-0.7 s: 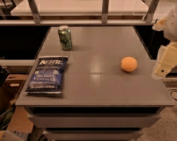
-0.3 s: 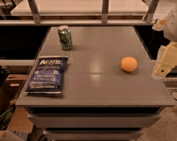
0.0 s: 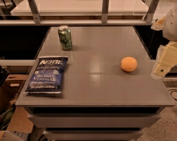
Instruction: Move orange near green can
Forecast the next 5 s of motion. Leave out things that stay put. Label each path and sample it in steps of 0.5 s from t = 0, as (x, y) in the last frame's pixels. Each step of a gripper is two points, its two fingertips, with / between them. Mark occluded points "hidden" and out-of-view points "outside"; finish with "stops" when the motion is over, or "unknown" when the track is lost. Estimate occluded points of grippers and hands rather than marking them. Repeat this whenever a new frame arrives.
orange: (129, 64) (129, 64) (129, 64) (129, 64) (128, 63) (126, 58) (125, 54) (123, 50) (118, 47) (103, 42) (90, 42)
robot gripper: (155, 77)/(152, 28) (143, 79)/(135, 35) (136, 80)/(124, 42) (134, 80)/(118, 48) (130, 75)/(119, 52) (126, 67)/(119, 54) (125, 62)/(118, 49) (123, 59)/(115, 46) (119, 55)/(111, 43) (104, 50)/(96, 38) (90, 49)/(83, 38)

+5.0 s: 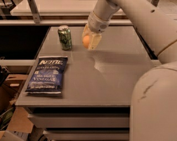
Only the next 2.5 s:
orange: (90, 42) (84, 42) (79, 42) (75, 41) (74, 40) (74, 39)
green can: (65, 38) (64, 38) (62, 37) (61, 37) stops
robot gripper: (90, 49)/(83, 38) (84, 49)/(78, 38) (78, 49)/(73, 37) (74, 49)/(69, 37) (74, 47)/(68, 36) (73, 47)/(67, 35)

